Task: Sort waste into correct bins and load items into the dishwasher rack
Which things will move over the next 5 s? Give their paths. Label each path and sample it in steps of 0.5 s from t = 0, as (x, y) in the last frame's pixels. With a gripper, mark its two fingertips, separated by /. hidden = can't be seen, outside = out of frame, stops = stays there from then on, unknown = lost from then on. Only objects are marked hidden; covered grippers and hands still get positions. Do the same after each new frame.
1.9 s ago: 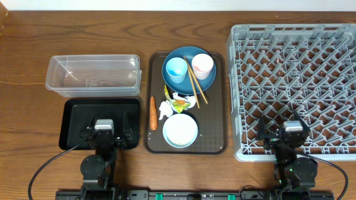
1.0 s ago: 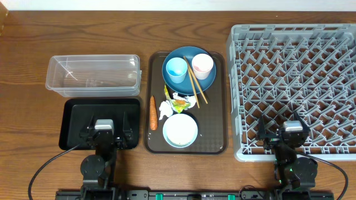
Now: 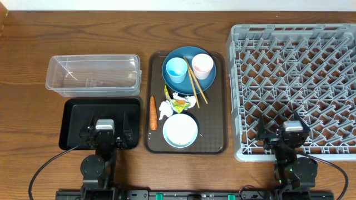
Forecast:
robot's left gripper: (95, 114)/(125, 113) (105, 108)/(138, 118) (113, 121)/(145, 140) (124, 115)/(151, 122) (130, 118)/(154, 117) (125, 124)/(150, 120) (117, 127)/(143, 118) (120, 117)/(145, 108) (147, 110)/(171, 106) (149, 109)/(170, 109) (158, 101)/(175, 100)

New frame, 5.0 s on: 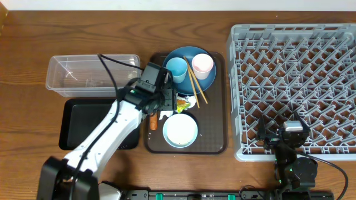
small crumpled white tissue: (166, 109) (166, 109) (159, 102) (137, 74) hidden hidden hidden (105, 76) stops
robot's left gripper: (158, 101)/(175, 100) (163, 107)/(167, 107) (160, 96)/(161, 96) (124, 70)/(124, 70) (107, 71)/(108, 71) (94, 75)/(102, 71) (95, 78)/(113, 67) (132, 115)/(150, 105) (151, 119)/(170, 108) (160, 111)/(176, 102) (163, 107)/(175, 101)

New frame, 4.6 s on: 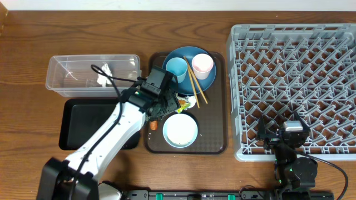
yellow-green snack wrapper: (176, 102) (176, 102) (176, 102) (176, 102) (176, 102) (176, 102) (176, 101) (176, 97) (145, 78) (129, 76) (118, 79)
robot's left gripper: (160, 110)/(175, 102) (165, 106)/(174, 101) (163, 103)/(171, 99) (165, 102)/(173, 98) (165, 102)/(173, 99) (168, 103)/(173, 101) (169, 102)/(170, 102) (169, 96)/(169, 96) (132, 71)/(132, 71) (105, 69)/(106, 68) (103, 77)/(118, 65)

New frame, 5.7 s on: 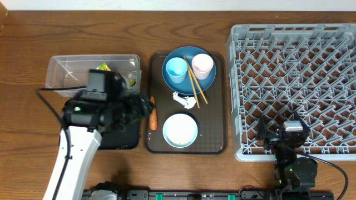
robot's left gripper: (135, 117)/(155, 107) (157, 114)/(177, 113) (170, 106)/(188, 107) (174, 104)/(192, 105) (174, 103)/(188, 104) (176, 102)/(185, 103) (174, 102)/(184, 103) (174, 102)/(184, 103) (177, 105)/(178, 105) (178, 97)/(179, 97) (157, 85)/(168, 85)

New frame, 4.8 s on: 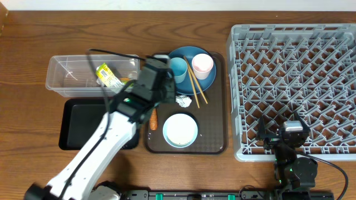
robot's left gripper: (167, 83)/(168, 83) (166, 97)/(180, 97) (178, 104)/(191, 105) (179, 103)/(185, 103) (180, 104)/(181, 104) (170, 79)/(171, 79) (122, 66)/(122, 66) (91, 76)/(100, 71) (91, 77)/(111, 63) (121, 123)/(131, 115) (131, 123)/(138, 120)

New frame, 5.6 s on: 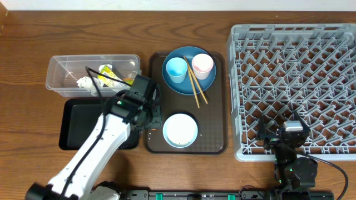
orange carrot: (153, 113) (153, 113) (153, 113) (153, 113) (153, 113) (153, 113) (153, 114) hidden hidden hidden (106, 111)
robot's left gripper: (149, 120)/(156, 120) (150, 119)/(157, 118) (151, 117)/(158, 116) (150, 114)/(159, 114) (147, 121)/(156, 120) (148, 119)/(157, 117) (149, 120)/(156, 119) (150, 120)/(156, 119) (149, 108)/(155, 107) (118, 113)/(123, 109) (99, 121)/(103, 117)

